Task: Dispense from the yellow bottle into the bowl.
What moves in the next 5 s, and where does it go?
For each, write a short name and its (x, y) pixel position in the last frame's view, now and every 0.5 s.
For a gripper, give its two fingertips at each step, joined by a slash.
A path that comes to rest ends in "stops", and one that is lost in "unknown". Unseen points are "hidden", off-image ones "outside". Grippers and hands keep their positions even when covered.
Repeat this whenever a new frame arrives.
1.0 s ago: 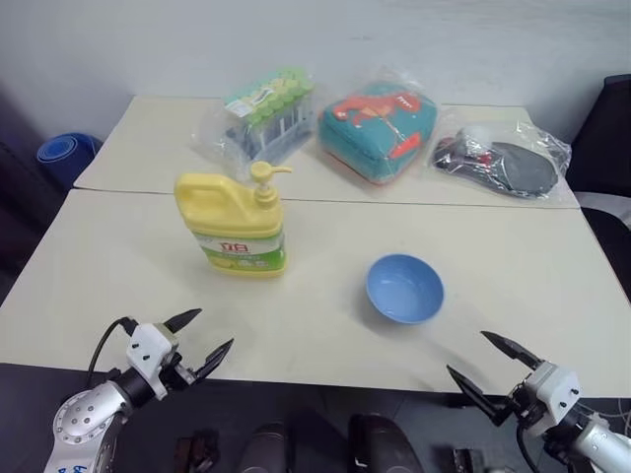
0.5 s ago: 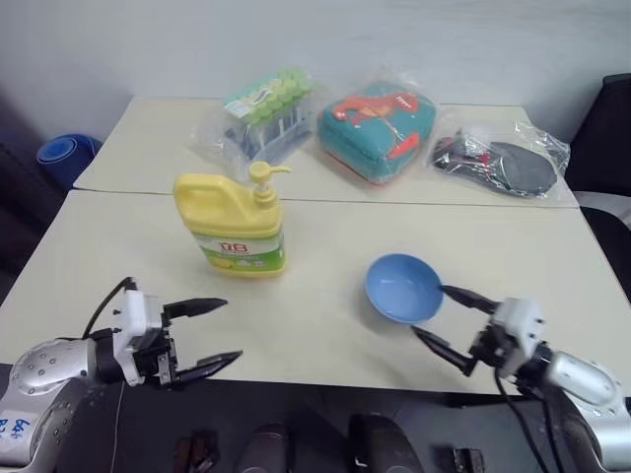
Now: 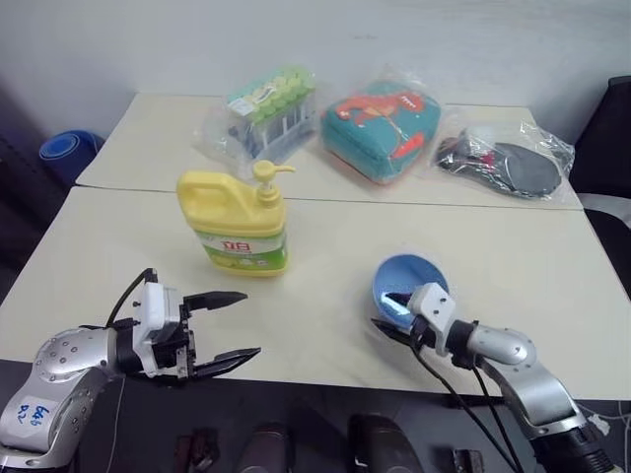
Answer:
blue bowl: (410, 290) (397, 273) (376, 234) (349, 205) (321, 176) (310, 182) (305, 179) (302, 189) (307, 190) (398, 232) (415, 250)
left gripper: (247, 296)/(261, 349) (239, 280)/(255, 330) (247, 223)/(261, 261) (265, 176)/(274, 197) (284, 129)/(288, 133) (279, 133)/(283, 137) (276, 141)/(280, 144) (270, 153)/(274, 156) (266, 136)/(270, 139) (207, 202)/(211, 206) (180, 275)/(201, 310)
right gripper: (384, 295)/(371, 319) (378, 294)/(370, 301) (360, 259)/(352, 268) (337, 231)/(330, 242) (314, 202)/(309, 217) (306, 205)/(298, 221) (299, 202)/(292, 218) (297, 209)/(290, 226) (302, 212)/(294, 228) (387, 249)/(380, 259) (412, 256)/(403, 292)

